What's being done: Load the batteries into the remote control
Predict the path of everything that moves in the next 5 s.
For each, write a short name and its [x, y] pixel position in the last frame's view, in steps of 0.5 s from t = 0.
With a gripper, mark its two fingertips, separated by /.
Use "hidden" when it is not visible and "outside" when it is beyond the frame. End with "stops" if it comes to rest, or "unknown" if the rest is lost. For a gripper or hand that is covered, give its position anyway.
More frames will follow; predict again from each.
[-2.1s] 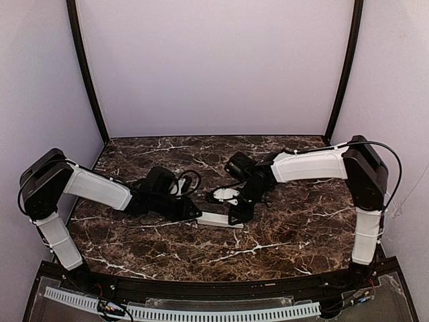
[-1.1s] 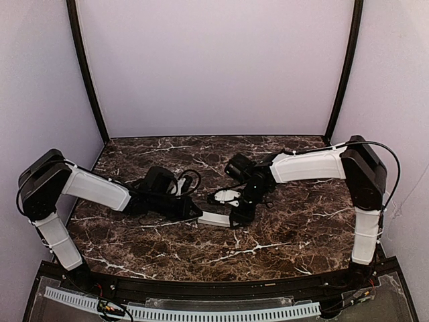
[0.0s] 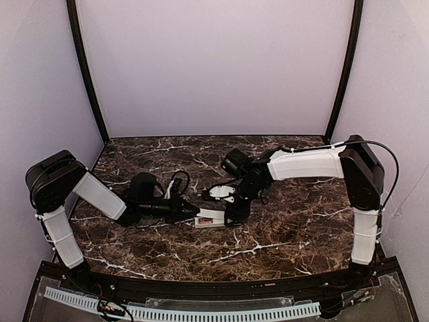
robot's left gripper: [198, 212]/[199, 211] [200, 208]/[200, 208] [196, 213]/[196, 213] [193, 215]/[193, 215] [191, 218]/[192, 217] [187, 217]/[192, 214] [185, 214]/[194, 211] [168, 188]/[188, 189] [182, 203]/[194, 207] [187, 210]/[197, 215] [186, 214]/[196, 219]
robot's right gripper: [227, 225]/[229, 208] [227, 228]/[229, 214] [228, 226]/[229, 216] [228, 227]/[230, 216] [229, 226]/[230, 219] [228, 229]/[230, 216] [227, 217]/[231, 199] [236, 189]/[250, 167] [242, 200]/[253, 198] [241, 214]/[249, 215] [239, 219]/[246, 221]

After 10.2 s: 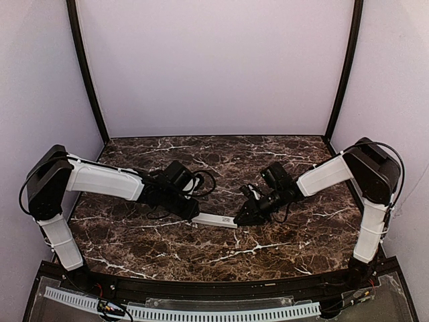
robot's left gripper: [193, 212]/[199, 214] [194, 213]/[199, 215] [195, 213]/[199, 214] [197, 213]/[201, 214] [197, 214]/[203, 217] [193, 206]/[206, 210] [191, 218]/[197, 220] [195, 222]/[198, 223] [202, 229]/[203, 230] [198, 213]/[210, 225] [202, 204]/[206, 221]
robot's right gripper: [235, 222]/[239, 224] [235, 222]/[239, 224] [235, 222]/[239, 224] [237, 222]/[240, 224] [239, 220]/[242, 222] [239, 212]/[246, 217] [237, 215]/[243, 218] [238, 217]/[243, 220] [238, 217]/[241, 219] [245, 208]/[250, 213] [253, 193]/[259, 197]

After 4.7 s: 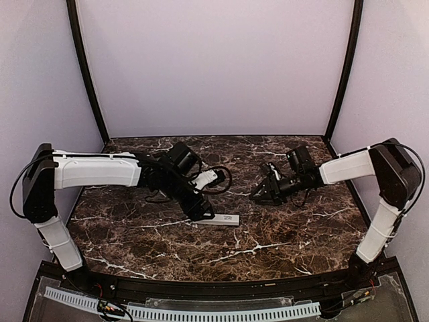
white remote control: [217, 219] [217, 219] [217, 220] [223, 216] [243, 172] [251, 171] [251, 169] [252, 170] [253, 172] [253, 175] [245, 184]
white battery cover: [208, 217] [208, 217] [208, 219] [216, 215] [235, 177] [243, 177] [244, 176] [245, 178] [246, 180] [246, 184] [238, 192]
robot's left gripper: [203, 201]/[213, 217] [202, 210]/[204, 226] [208, 219]/[208, 227] [216, 216]/[217, 223] [236, 176]/[237, 182] [244, 179]/[245, 185] [246, 178]/[247, 183] [248, 180]/[249, 185] [243, 176]/[246, 191] [224, 190]/[225, 208] [231, 194]/[233, 209]
robot's right gripper: [250, 198]/[256, 202] [255, 197]/[260, 200] [257, 192]/[262, 194] [261, 187]/[265, 188] [270, 170]/[267, 163] [260, 169]/[257, 162] [258, 167]/[256, 162] [256, 168]/[254, 163] [256, 169]/[253, 165] [257, 171]/[254, 167] [248, 181]/[244, 176]

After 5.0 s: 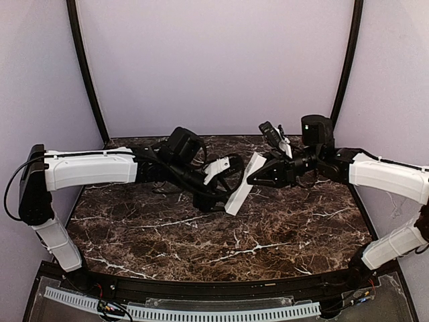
white remote control: [245, 184] [239, 198] [241, 189] [243, 184] [243, 184] [242, 185] [242, 185] [242, 192] [247, 207] [241, 212] [237, 214]
white battery cover: [238, 193] [232, 206] [235, 197] [236, 193] [237, 193] hidden hidden hidden hidden hidden hidden
robot's left gripper: [231, 194]/[233, 209] [232, 191]/[235, 205] [226, 203]/[227, 217] [227, 205]/[228, 218] [229, 204]/[230, 217] [231, 203]/[232, 216] [228, 208]/[230, 219] [194, 166]/[202, 179] [175, 161]/[189, 170] [164, 159]/[181, 166] [161, 158]/[179, 164]
robot's right gripper: [248, 181]/[244, 176] [239, 195]/[237, 189] [243, 186]/[241, 180] [242, 184]/[241, 178] [244, 182]/[243, 175] [245, 180]/[243, 174] [241, 184]/[239, 178] [238, 187]/[241, 183] [243, 205]/[247, 200] [235, 210]/[239, 205] [229, 214]/[234, 209]

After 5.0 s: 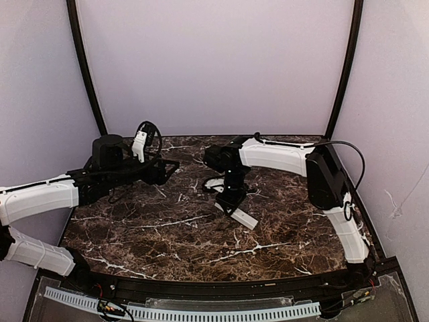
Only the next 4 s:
white remote control: [237, 215] [235, 216] [234, 215] [234, 215] [234, 215] [223, 224] [216, 225] stops
robot's left gripper: [161, 157]/[178, 164] [161, 157]/[178, 163] [161, 157]/[179, 163] [162, 159]/[180, 166] [163, 161]/[181, 168] [163, 164]/[183, 169] [166, 164]/[187, 167] [157, 154]/[179, 154] [143, 179]/[166, 179]
robot's right gripper: [229, 215]/[233, 209] [228, 217]/[232, 212] [221, 218]/[231, 207] [253, 199]/[266, 189] [253, 216]/[265, 204] [233, 234]/[243, 220] [223, 237]/[234, 223] [251, 172]/[268, 165] [266, 183]/[282, 180]

